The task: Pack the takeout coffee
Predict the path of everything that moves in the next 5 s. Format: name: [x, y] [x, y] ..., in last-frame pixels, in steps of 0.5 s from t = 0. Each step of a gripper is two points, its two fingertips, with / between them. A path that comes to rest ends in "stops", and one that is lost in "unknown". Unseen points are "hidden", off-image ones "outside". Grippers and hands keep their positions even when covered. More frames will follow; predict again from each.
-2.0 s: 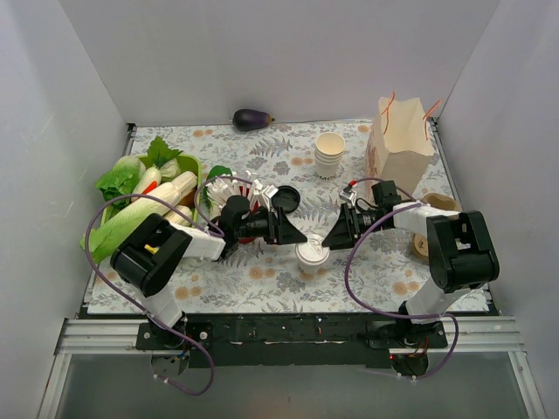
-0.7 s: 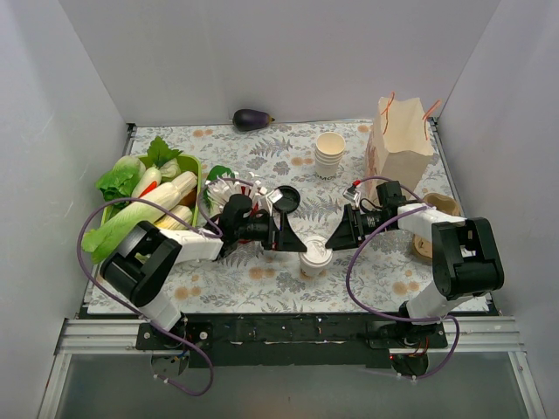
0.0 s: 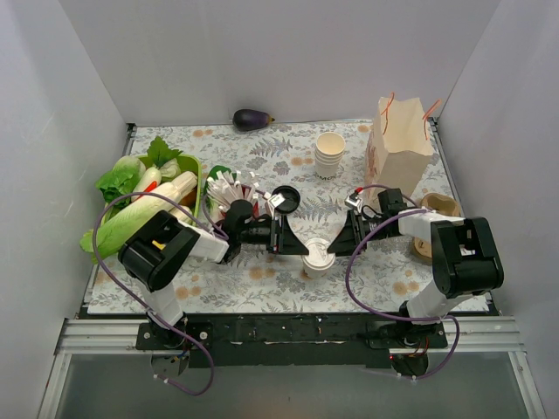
white lidded coffee cup: [318, 258] [320, 257] [317, 254] [317, 253] [317, 254] [316, 266] [313, 306] [313, 313] stops
robot's left gripper: [301, 253]/[309, 252] [304, 250]/[311, 249] [307, 244]/[314, 242] [304, 246]/[314, 244] [304, 246]/[314, 243] [306, 246]/[314, 242] [301, 255]/[311, 250] [302, 252]/[312, 255] [299, 249]/[308, 256] [285, 227]/[296, 233] [278, 216]/[290, 222]
robot's right gripper: [327, 250]/[329, 254] [330, 251]/[330, 256] [330, 253]/[330, 261] [326, 235]/[329, 238] [319, 238]/[322, 242] [320, 245]/[322, 253] [318, 234]/[321, 237] [326, 261]/[327, 253] [326, 286]/[325, 272] [322, 293]/[320, 282] [318, 295]/[318, 288]

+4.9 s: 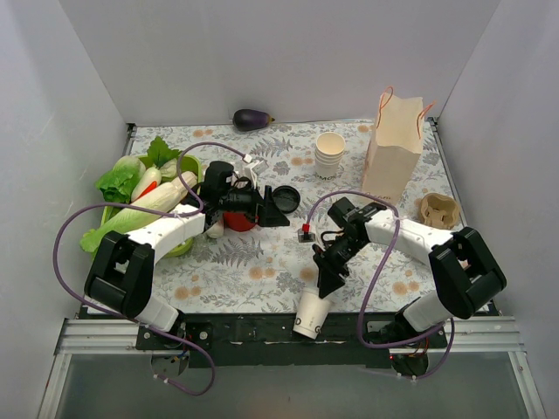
white lidded coffee cup: [313, 313] [311, 298] [312, 239] [299, 170] [299, 153] [300, 152] [300, 154] hidden hidden [300, 155] [300, 155]
robot's left gripper: [278, 216]/[290, 222] [278, 210]/[290, 216] [275, 180]/[290, 187] [256, 163]/[274, 171] [243, 154]/[262, 160] [241, 157]/[260, 162] [241, 157]/[260, 162] [242, 158]/[261, 162] [242, 155]/[260, 160] [241, 140]/[260, 147] [242, 139]/[261, 147]
robot's right gripper: [319, 296]/[318, 288] [316, 276]/[316, 272] [319, 232]/[319, 226] [302, 162]/[303, 156] [301, 141]/[302, 136] [301, 147]/[302, 142] [300, 154]/[300, 147] [298, 165]/[299, 151] [294, 162]/[298, 141] [396, 202]/[411, 189] [439, 236]/[455, 235]

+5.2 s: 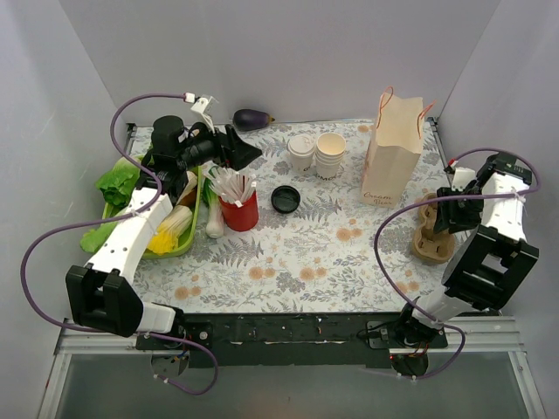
brown cardboard cup carrier: [437, 227] [437, 227] [437, 227] [437, 227] [437, 227] [437, 227] [437, 225] [437, 225] [437, 223] [441, 214] [417, 226]
robot's right gripper: [435, 231]/[450, 231] [431, 227]/[446, 229] [428, 227]/[442, 229] [431, 228]/[446, 229] [429, 228]/[444, 230] [436, 226]/[442, 226] [434, 222]/[449, 222] [431, 224]/[445, 225] [433, 226]/[443, 227] [441, 216]/[451, 216] [423, 219]/[431, 215]

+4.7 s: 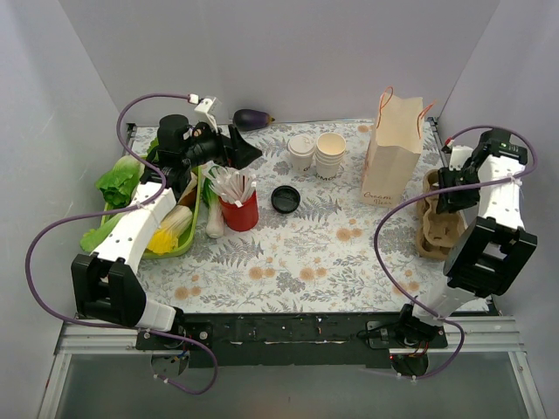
brown cardboard cup carrier: [444, 209] [394, 241] [395, 269] [404, 285] stops
paper bag with orange handles: [393, 151] [393, 151] [393, 151] [393, 151] [393, 151] [393, 151] [393, 151] [407, 161] [389, 169] [362, 180] [336, 203]
robot's left gripper: [241, 145]/[261, 151] [239, 141]/[260, 149] [240, 140]/[261, 150] [242, 135]/[263, 145] [244, 128]/[264, 140] [246, 134]/[266, 146] [247, 135]/[267, 148] [249, 136]/[269, 148] [253, 138]/[272, 151] [252, 134]/[272, 148] [253, 131]/[274, 147]
robot's right gripper: [439, 211]/[448, 210] [391, 240]/[396, 232] [398, 288]/[397, 278] [398, 276]/[393, 246] [369, 176]/[383, 152] [368, 137]/[387, 122] [372, 140]/[385, 134] [392, 152]/[392, 152] [389, 162]/[389, 162] [378, 189]/[378, 189] [356, 214]/[356, 214]

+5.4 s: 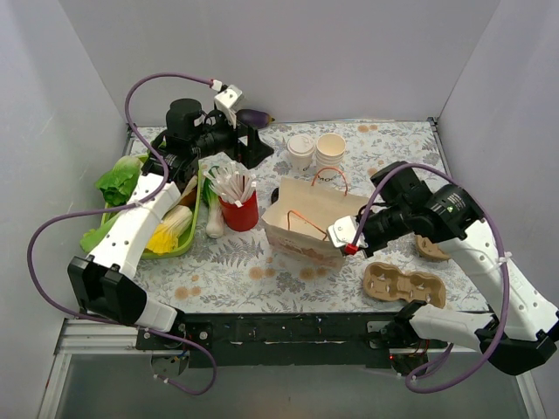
robot's left gripper: [251, 131]/[273, 149] [252, 132]/[273, 150] [253, 135]/[274, 153] [257, 135]/[277, 153] [262, 147]/[280, 163] [265, 152]/[283, 167] stops
robot's right gripper: [341, 245]/[341, 245] [341, 252]/[341, 252] [349, 254]/[338, 227] [378, 232]/[388, 201] [390, 282]/[396, 265] [403, 295]/[406, 280] [400, 292]/[403, 279] [403, 290]/[405, 280] [405, 286]/[406, 281] [405, 288]/[407, 275] [403, 288]/[404, 276]

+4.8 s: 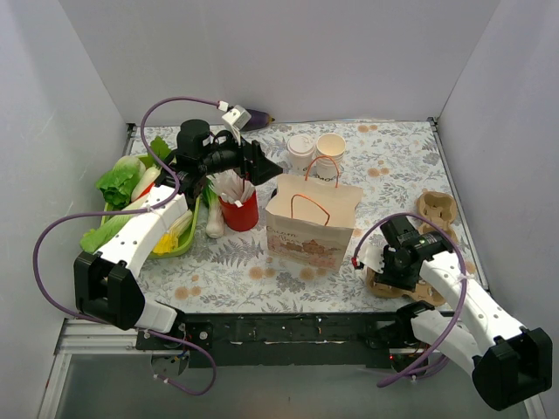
brown cardboard cup carrier: [406, 282] [407, 282] [408, 280] [409, 278] [409, 278] [409, 278] [409, 278] [415, 263] [411, 135] [371, 141] [332, 163]
robot's left gripper: [265, 155]/[283, 169] [265, 155]/[283, 169] [265, 155]/[283, 169] [266, 153]/[283, 165] [265, 154]/[283, 165] [265, 154]/[283, 165] [265, 154]/[283, 165] [266, 154]/[283, 165] [268, 144]/[285, 157] [257, 150]/[277, 165] [254, 145]/[275, 161]
robot's right gripper: [404, 287]/[405, 275] [404, 289]/[406, 278] [407, 278]/[407, 277] [408, 284]/[411, 268] [404, 284]/[405, 268] [405, 286]/[406, 272] [407, 284]/[408, 273] [414, 267]/[417, 256] [418, 136]/[430, 127] [364, 145]/[370, 132] [334, 172]/[335, 159]

